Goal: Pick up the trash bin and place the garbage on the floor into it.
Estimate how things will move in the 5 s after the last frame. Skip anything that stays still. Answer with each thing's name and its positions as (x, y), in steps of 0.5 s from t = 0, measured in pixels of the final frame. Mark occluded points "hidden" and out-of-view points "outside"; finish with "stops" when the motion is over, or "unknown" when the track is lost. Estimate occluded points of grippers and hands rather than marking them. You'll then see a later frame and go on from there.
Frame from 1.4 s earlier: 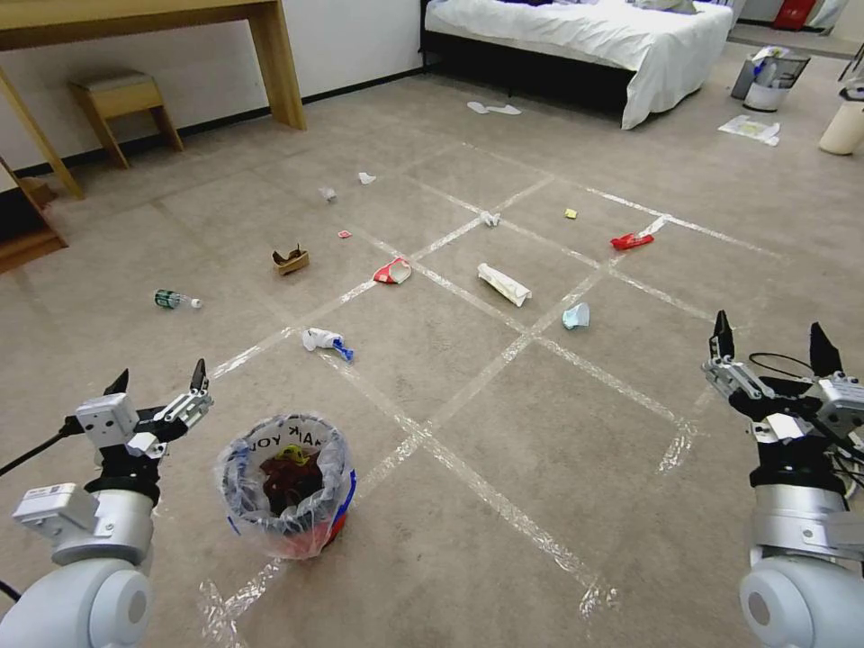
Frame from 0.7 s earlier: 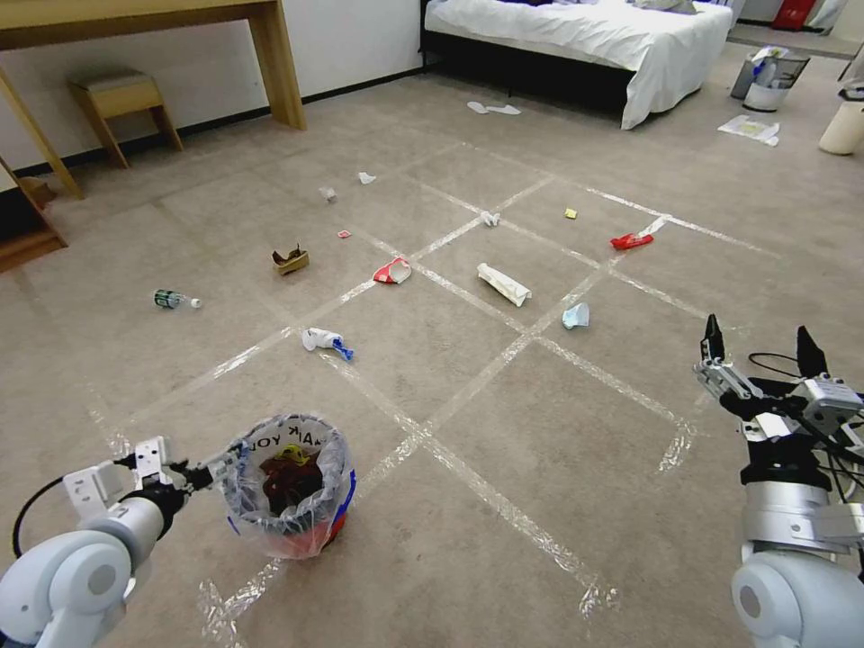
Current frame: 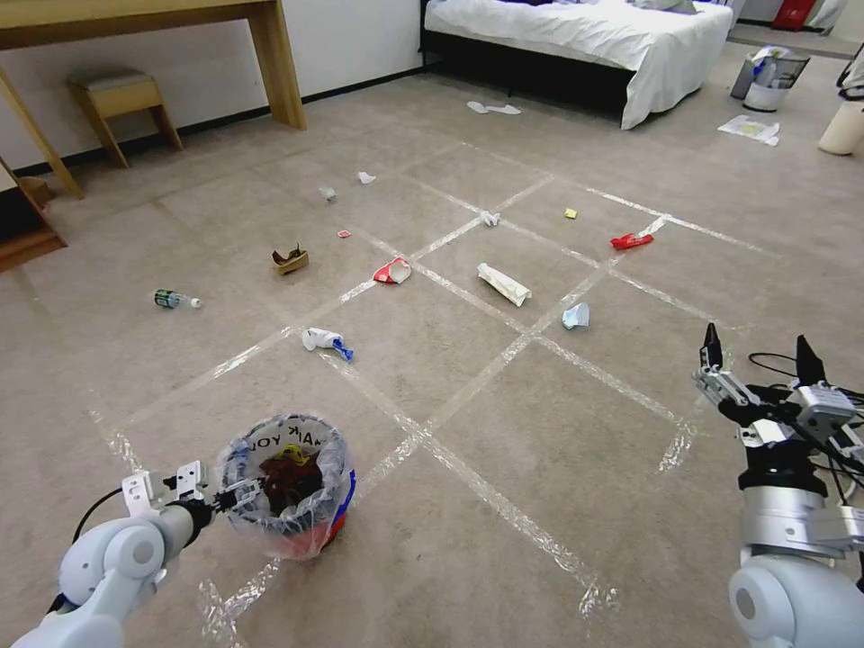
trash bin with plastic liner: (288, 486) (286, 487) (285, 488) (283, 489) (286, 499) (258, 454) (236, 457) (233, 464) stops
light blue face mask: (576, 316) (576, 316) (576, 316) (576, 316) (576, 316) (576, 316) (576, 316) (576, 316) (584, 333) (592, 354) (601, 375)
large white paper napkin: (505, 285) (505, 285) (505, 285) (505, 285) (505, 285) (505, 285) (505, 285) (505, 285) (509, 299) (514, 317) (519, 333)
robot's left gripper: (237, 491) (236, 494) (231, 499) (239, 499) (235, 498) (200, 452) (167, 458) (172, 460) (169, 468) stops
robot's right gripper: (761, 346) (756, 352) (740, 353) (738, 352) (730, 352) (735, 352) stops

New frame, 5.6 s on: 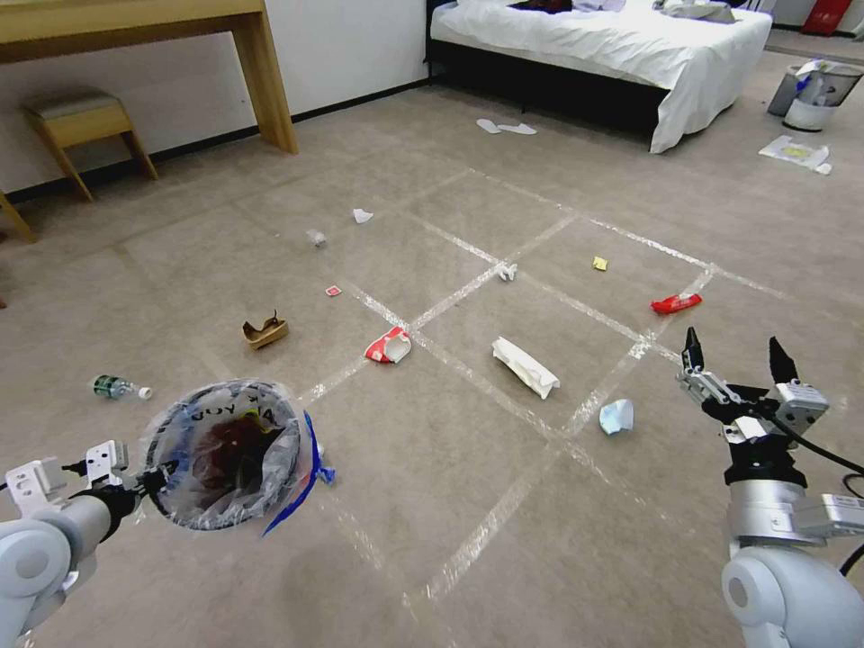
trash bin with plastic liner: (231, 467) (231, 468) (229, 468) (228, 467) (227, 467) (227, 470) (226, 477) stops
light blue face mask: (617, 416) (632, 456) (655, 514) (658, 528) stops
large white paper napkin: (525, 367) (533, 400) (544, 444) (546, 455) stops
robot's left gripper: (170, 468) (169, 469) (169, 471) (170, 471) (166, 470) (167, 473) (169, 479) (166, 487) stops
robot's right gripper: (737, 348) (738, 348) (739, 349) (731, 351) (729, 349) (738, 353) (720, 482) (682, 538) (670, 532) (658, 526) (659, 533)

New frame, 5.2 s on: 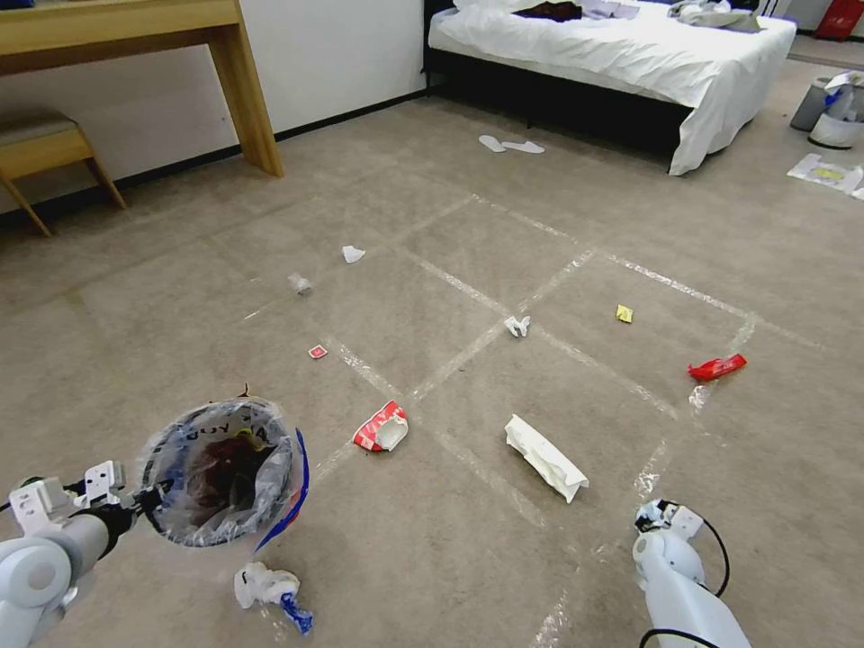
trash bin with plastic liner: (224, 483) (238, 480) (260, 476) (278, 473) (271, 469) (263, 465) stops
light blue face mask: (656, 522) (613, 383) (468, 315) (340, 331) (313, 379) (286, 426) (274, 440) (266, 446) (280, 451) (292, 461) (290, 466)
robot's left gripper: (165, 486) (177, 481) (199, 474) (222, 468) (217, 466) (210, 460) (210, 460) (209, 461) stops
robot's right gripper: (659, 525) (616, 382) (484, 316) (350, 349) (287, 409) (298, 441) (290, 454) (270, 458) (303, 458) (288, 465) (272, 467)

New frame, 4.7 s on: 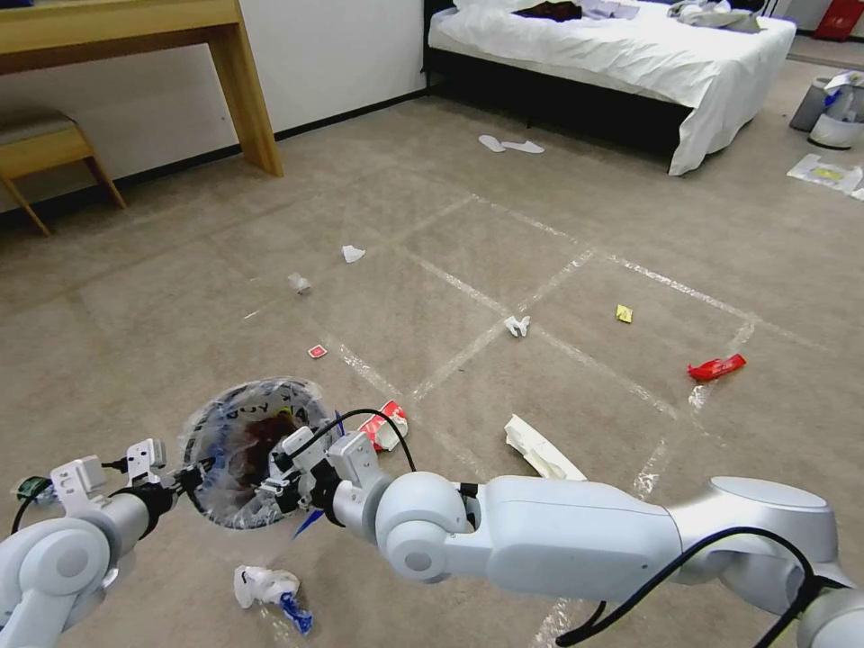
trash bin with plastic liner: (261, 467) (261, 468) (254, 467) (246, 465) (242, 465) (243, 465) (244, 467) (245, 470) (250, 474) (246, 483) (239, 487)
light blue face mask: (292, 467) (288, 466) (284, 465) (279, 464) (277, 463) (278, 464) (279, 464) (280, 467) (284, 472) (279, 480) (273, 485)
large white paper napkin: (547, 458) (547, 458) (547, 458) (547, 458) (548, 462) (551, 471) (552, 482) stops
robot's left gripper: (206, 464) (207, 467) (195, 464) (184, 465) (183, 471) (183, 471) (184, 472) (185, 475) (193, 478) (187, 489) (182, 494)
robot's right gripper: (272, 467) (276, 447) (351, 315) (594, 251) (655, 305) (651, 309) (645, 312) (646, 366) (613, 486) (578, 507) (538, 491)

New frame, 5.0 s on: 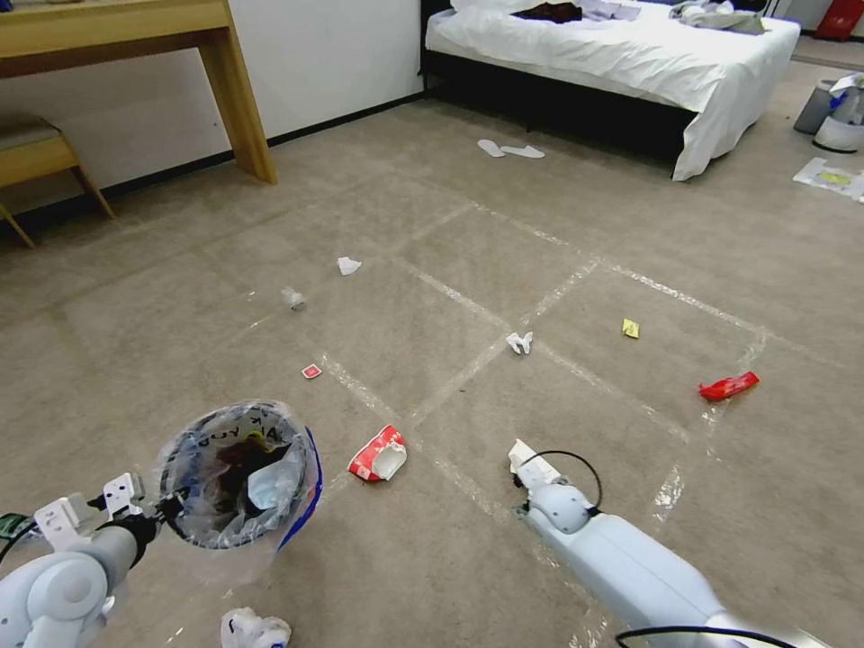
trash bin with plastic liner: (239, 487) (239, 489) (239, 490) (241, 491) (243, 491) (248, 483) (267, 481) (292, 477) stops
light blue face mask: (273, 485) (273, 486) (273, 486) (275, 487) (276, 487) (281, 479) (304, 477) (328, 474) stops
large white paper napkin: (552, 486) (552, 486) (552, 486) (548, 485) (544, 484) (533, 392) (450, 202) (316, 202) (288, 306) (264, 379) (248, 402)
robot's left gripper: (182, 494) (182, 496) (182, 498) (185, 498) (187, 499) (192, 489) (212, 481) (236, 474) stops
robot's right gripper: (538, 491) (534, 477) (544, 476) (551, 484) (546, 484) (526, 399) (432, 240) (303, 255) (273, 372) (272, 414) (254, 435)

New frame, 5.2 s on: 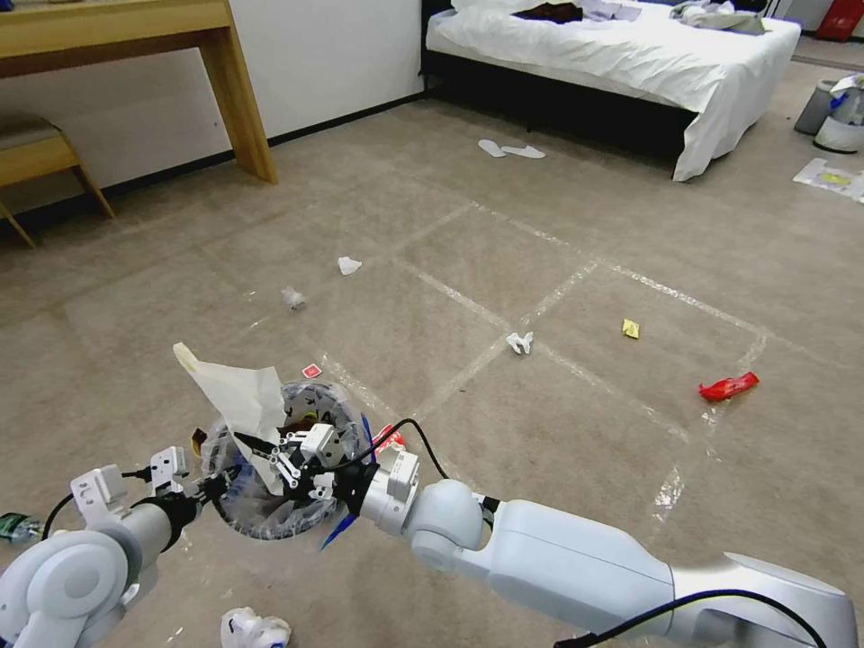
large white paper napkin: (242, 408) (254, 418) (269, 421) (270, 420) (267, 422) (277, 418) (274, 404) (263, 399) (266, 407) (287, 404) (283, 398)
robot's right gripper: (253, 438) (265, 441) (281, 442) (283, 442) (281, 444) (286, 446) (280, 438) (269, 435) (274, 453) (293, 444) (291, 433)

